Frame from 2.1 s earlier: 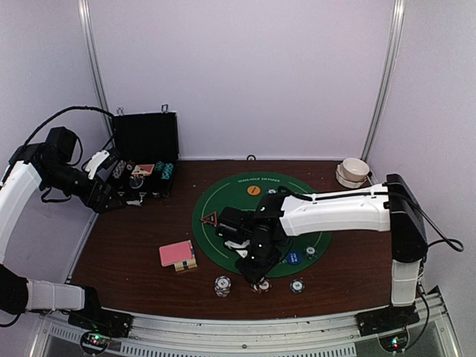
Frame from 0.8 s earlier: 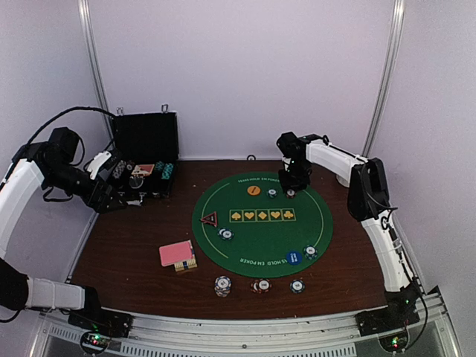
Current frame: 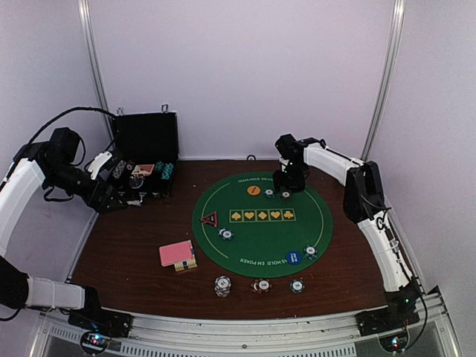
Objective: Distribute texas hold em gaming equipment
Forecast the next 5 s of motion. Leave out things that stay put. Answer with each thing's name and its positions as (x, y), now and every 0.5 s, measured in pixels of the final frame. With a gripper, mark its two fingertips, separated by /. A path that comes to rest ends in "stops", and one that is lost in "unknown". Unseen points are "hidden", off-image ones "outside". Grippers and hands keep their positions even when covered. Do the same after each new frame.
red and black poker chips: (264, 285) (264, 285) (264, 285) hidden hidden hidden hidden hidden hidden (237, 249) (236, 249)
robot's right gripper: (278, 192)/(293, 192) (276, 181)/(291, 179) (256, 275)/(280, 255) (250, 293)/(273, 274) (253, 296)/(271, 281) (256, 292)/(267, 282) (258, 293)/(271, 281) (259, 290)/(268, 281) (243, 271)/(252, 263) (233, 251)/(242, 244) (228, 254)/(244, 243)

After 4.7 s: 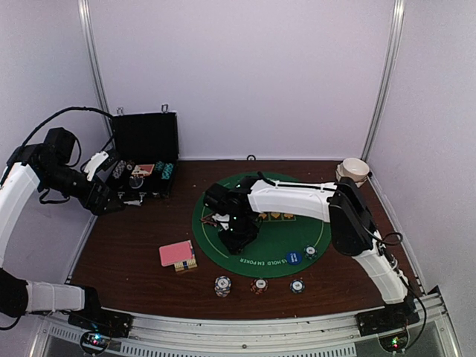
red and black poker chips: (260, 285) (260, 285) (260, 285) (260, 285) hidden hidden hidden hidden (293, 253) (309, 236) (318, 238)
robot's right gripper: (232, 253)/(242, 246) (231, 251)/(248, 239) (253, 281)/(272, 263) (250, 294)/(268, 277) (252, 293)/(265, 281) (254, 292)/(263, 284) (255, 293)/(264, 284) (267, 271)/(276, 264) (280, 261)/(289, 255) (308, 228)/(318, 226) (315, 235)/(326, 233)

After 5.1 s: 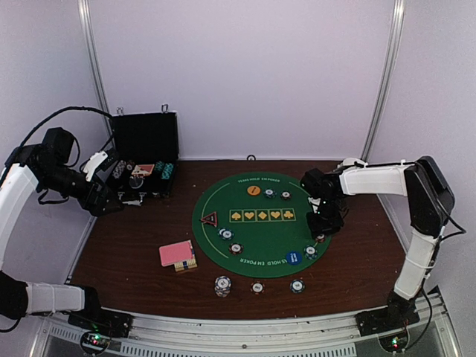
robot's right gripper: (315, 237)/(325, 235) (311, 239)/(329, 235) (263, 230)/(286, 218) (212, 284)/(233, 259) (211, 289)/(227, 268) (213, 289)/(228, 269) (215, 290)/(228, 273) (217, 289)/(226, 277) stops

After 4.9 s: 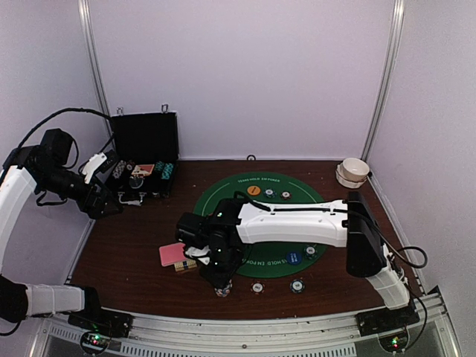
white and blue poker chips: (224, 282) (238, 245) (262, 201) (262, 202) (259, 200) (258, 200) hidden hidden (258, 200) stops
robot's right gripper: (217, 285)/(225, 275) (226, 246)/(236, 237) (258, 195)/(268, 191) (256, 201)/(266, 198) (254, 199)/(269, 196) (243, 195)/(258, 191) (221, 234)/(242, 216) (215, 300)/(232, 276) (219, 299)/(234, 277) (216, 294)/(229, 275) (218, 292)/(228, 278)

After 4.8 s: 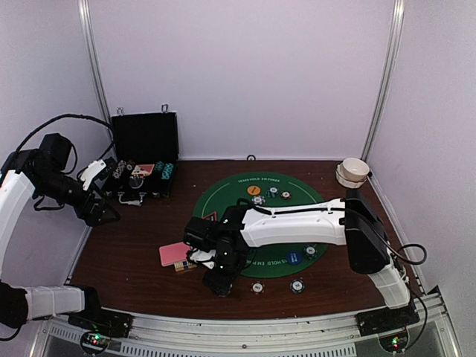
white and blue poker chips: (224, 286) hidden hidden hidden hidden hidden (219, 250) hidden hidden hidden hidden
robot's right gripper: (217, 293)/(228, 276) (219, 292)/(228, 279) (220, 291)/(227, 282) (214, 276)/(221, 266) (211, 247)/(219, 239) (216, 251)/(224, 244) (214, 253)/(225, 244) (212, 246)/(226, 234) (212, 297)/(227, 274) (214, 295)/(229, 273) (217, 293)/(229, 277)

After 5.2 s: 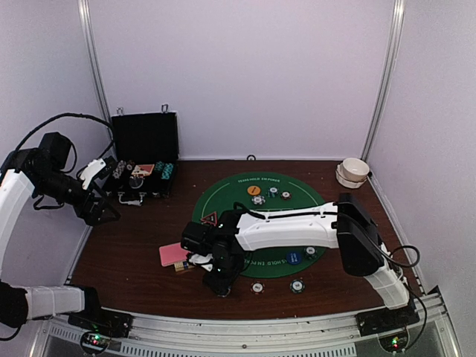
white and blue poker chips: (222, 287) (222, 287) hidden (283, 243) (288, 241) (293, 239) (281, 251) (280, 256) stops
robot's left gripper: (107, 199)/(119, 217) (107, 199)/(119, 217) (107, 199)/(119, 217) (107, 199)/(119, 217) (107, 200)/(119, 217) (109, 203)/(120, 221) (111, 208)/(122, 225) (116, 215)/(126, 233) (121, 223)/(129, 242) (140, 229)/(146, 249) (158, 235)/(161, 257)
robot's right gripper: (218, 292)/(227, 278) (219, 290)/(226, 280) (221, 280)/(228, 270) (273, 247)/(282, 240) (286, 232)/(296, 228) (286, 241)/(296, 236) (271, 253)/(281, 247) (271, 257)/(281, 252) (275, 260)/(286, 254) (260, 243)/(287, 231) (251, 225)/(280, 219)

